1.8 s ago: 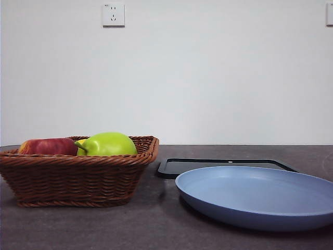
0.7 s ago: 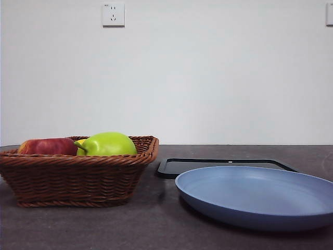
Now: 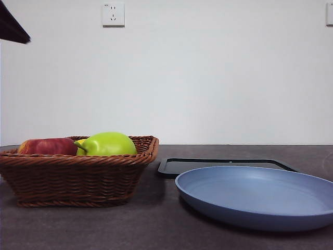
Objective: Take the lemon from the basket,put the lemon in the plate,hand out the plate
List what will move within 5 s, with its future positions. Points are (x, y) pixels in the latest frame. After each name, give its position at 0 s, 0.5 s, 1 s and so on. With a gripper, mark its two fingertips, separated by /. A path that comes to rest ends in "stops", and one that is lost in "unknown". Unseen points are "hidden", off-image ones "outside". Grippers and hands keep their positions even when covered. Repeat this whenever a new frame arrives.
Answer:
yellow lemon: (88, 153) (88, 153) (88, 153) (88, 153) (99, 76) (217, 49) (228, 88) (230, 120) (207, 126) (208, 151) (207, 152)
blue plate: (263, 197) (266, 149) (267, 132) (267, 130) (264, 127) (251, 130) (250, 136) (244, 139) (221, 135) (219, 160) (218, 161)
left gripper: (29, 40)/(10, 25) (51, 58)/(69, 42) (75, 111)/(100, 106) (79, 150)/(101, 149) (86, 72)/(117, 74) (200, 52)/(243, 43) (202, 62)/(241, 49) (202, 70)/(239, 54) outside outside outside
right gripper: outside (331, 130)/(332, 140) (332, 124)/(332, 134) (332, 123)/(332, 132) (331, 121)/(332, 130) (315, 130)/(326, 138) (316, 134)/(327, 141) (308, 136)/(318, 142) (267, 133)/(274, 135) (261, 157)/(268, 160) (262, 117)/(283, 123)

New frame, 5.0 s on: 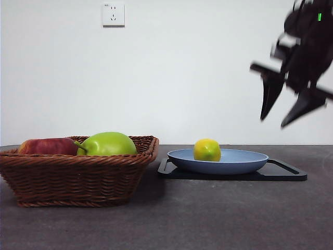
right gripper: (262, 120)/(283, 127) (260, 46)/(287, 36) (291, 18)/(316, 10) (309, 19)/(332, 16) (309, 20)/(332, 17) (309, 20)/(332, 17) (309, 20)/(332, 17) (309, 20)/(332, 17) (309, 20)/(332, 17) (309, 20)/(332, 17) outside

